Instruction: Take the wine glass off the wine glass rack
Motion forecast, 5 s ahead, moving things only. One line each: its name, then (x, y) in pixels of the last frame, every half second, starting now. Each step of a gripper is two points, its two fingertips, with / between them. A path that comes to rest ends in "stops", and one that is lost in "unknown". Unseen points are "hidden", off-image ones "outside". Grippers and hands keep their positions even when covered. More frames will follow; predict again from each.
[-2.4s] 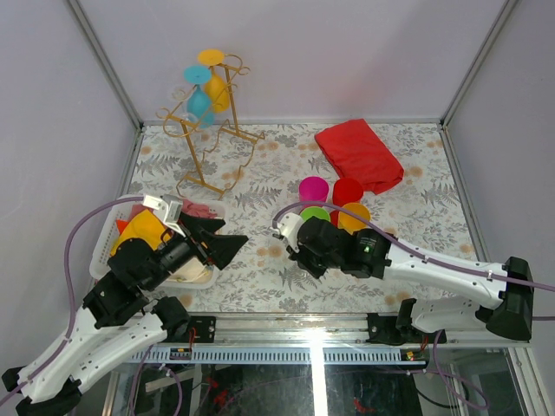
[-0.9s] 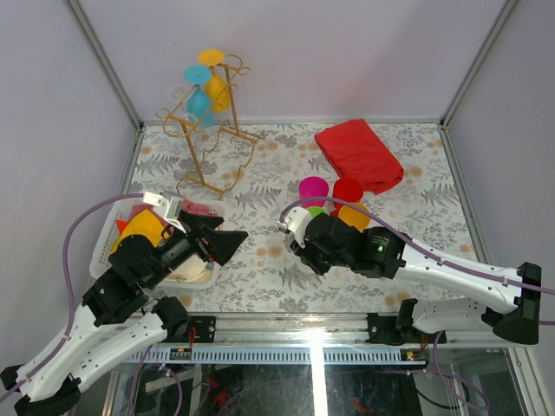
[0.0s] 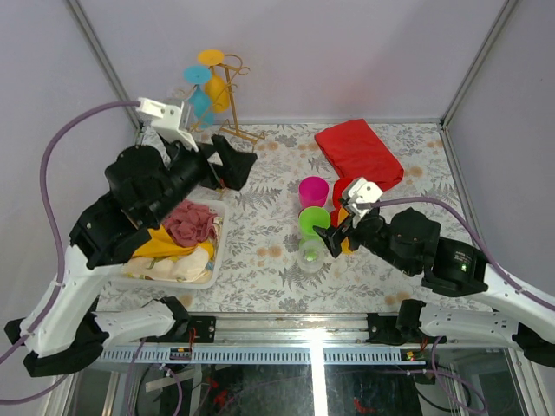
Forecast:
robot's left gripper: (218, 144)/(253, 150) (175, 114)/(205, 106) (142, 101)/(161, 85) (154, 102)/(165, 87) (154, 98)/(162, 85) (169, 96)/(176, 85) (169, 93)/(174, 86) (171, 90)/(172, 88) (171, 86)/(171, 86) stops
robot's right gripper: (311, 226)/(336, 200) (308, 206)/(338, 181) (317, 183)/(349, 165) (313, 179)/(345, 162) stops

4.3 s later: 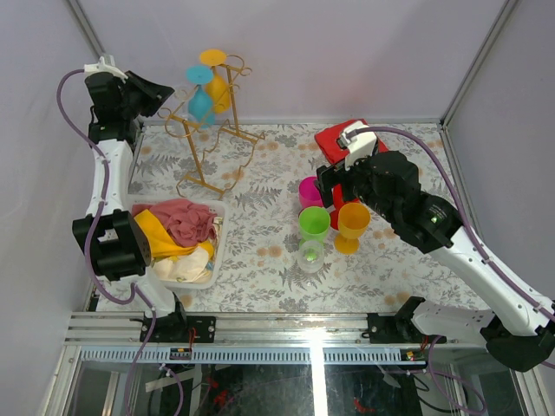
clear wine glass: (184, 107) (184, 106) (185, 104) (182, 100) (177, 96) (176, 95) (172, 93) (157, 95) (151, 121) (168, 168) (212, 211)
robot's left gripper: (171, 89)/(172, 88) (173, 89)/(174, 88) (174, 85)/(174, 85) (172, 82)/(172, 82) (167, 78)/(167, 78) (167, 76)/(167, 76) (166, 73)/(166, 73) (144, 63)/(144, 63) (136, 96)/(136, 96) (167, 153)/(167, 153) (207, 199)/(207, 199)
robot's right gripper: (314, 180)/(346, 162) (315, 180)/(346, 162) (316, 180)/(348, 161) (317, 180)/(349, 161) (317, 180)/(350, 161) (317, 180)/(350, 162) (318, 180)/(350, 162) (318, 180)/(350, 162) (316, 185)/(347, 166) (313, 210)/(338, 192) (293, 237)/(305, 225)

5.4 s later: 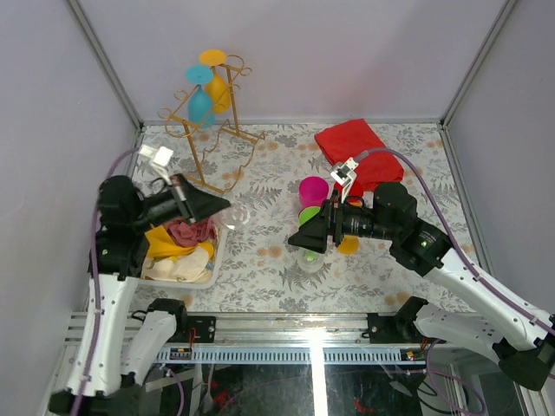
clear wine glass: (232, 217) (269, 228) (277, 231) (273, 229) (273, 226) (273, 224) (273, 225) (277, 233) (277, 239) (278, 243) (282, 246)
robot's left gripper: (233, 202)/(233, 202) (279, 217)/(279, 217) (274, 224)/(274, 224) (267, 228)/(269, 230) (271, 232)/(273, 233) (275, 233)/(276, 234) (271, 241)/(271, 241) (263, 268)/(263, 268) (255, 282)/(255, 282) (250, 287)/(250, 287) (253, 289)/(253, 289)
robot's right gripper: (289, 239)/(299, 228) (290, 239)/(297, 230) (283, 233)/(284, 232) (280, 230)/(280, 230) (279, 228)/(279, 228) (279, 227)/(279, 227) (289, 218)/(297, 208) (299, 203)/(314, 196) (289, 209)/(293, 204) (297, 225)/(293, 220) (303, 231)/(298, 227)

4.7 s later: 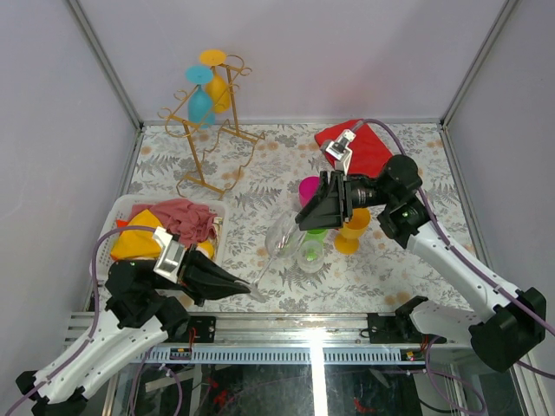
clear wine glass: (278, 244) (284, 248) (290, 251) (296, 254) (319, 273) (340, 269) (346, 262) (344, 258) stops
robot's left gripper: (251, 288)/(251, 288) (253, 289)/(253, 289) (258, 275)/(255, 287) (240, 246)/(242, 281) (238, 240)/(241, 273) (241, 227)/(251, 254) (231, 225)/(244, 247) (229, 225)/(243, 246) (228, 224)/(242, 245) (234, 214)/(251, 232) (237, 171)/(261, 181)
robot's right gripper: (300, 227)/(295, 222) (302, 232)/(298, 228) (312, 244)/(311, 244) (314, 248)/(314, 248) (325, 272)/(326, 271) (345, 267)/(345, 267) (345, 256)/(345, 256) (340, 254)/(341, 254) (335, 255)/(345, 249) (335, 238)/(352, 229) (342, 213)/(370, 199)

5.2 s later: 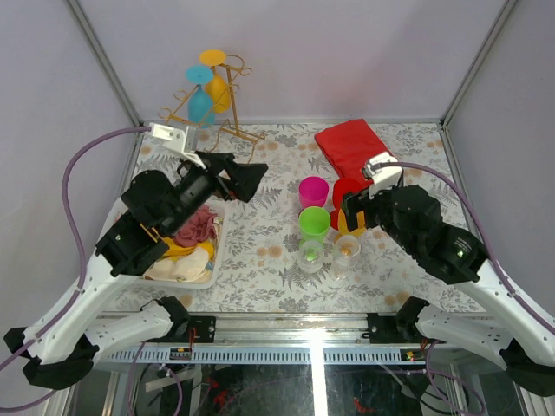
blue wine glass: (200, 98) (200, 98) (200, 98) (200, 98) (201, 98) (202, 98) (200, 98) (201, 98) (204, 99) (213, 101) (223, 103)
yellow wine glass: (216, 83) (216, 83) (216, 83) (216, 83) (216, 83) (217, 83) (215, 83) (217, 83) (218, 84) (227, 86) (238, 89)
gold wire glass rack: (211, 130) (211, 130) (211, 130) (211, 130) (211, 130) (211, 130) (211, 130) (211, 130) (213, 130) (222, 134) (232, 138)
robot's left gripper: (236, 153)/(265, 161) (208, 109)/(233, 101) (191, 82)/(211, 68) (200, 108)/(222, 98) (217, 116)/(242, 111) (220, 115)/(244, 111) (209, 102)/(236, 98) (210, 112)/(237, 108) (215, 116)/(241, 113) (225, 118)/(248, 115) (236, 121)/(258, 118)
robot's right gripper: (340, 202)/(371, 187) (336, 188)/(368, 171) (334, 188)/(367, 171) (330, 190)/(363, 172) stops

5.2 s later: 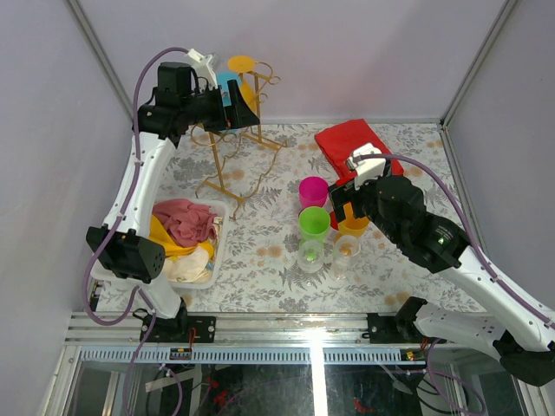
blue wine glass: (227, 104) (228, 105) (229, 106) (228, 106) (228, 106) (226, 105) (216, 99) (211, 97) stops
robot's left gripper: (238, 122)/(259, 119) (233, 105)/(257, 103) (206, 76)/(232, 68) (208, 80)/(227, 67) (215, 84)/(227, 76) (218, 81)/(221, 79) (219, 76)/(219, 76) (209, 73)/(209, 73) (205, 69)/(205, 69) (207, 68)/(207, 68) (207, 72)/(207, 72)

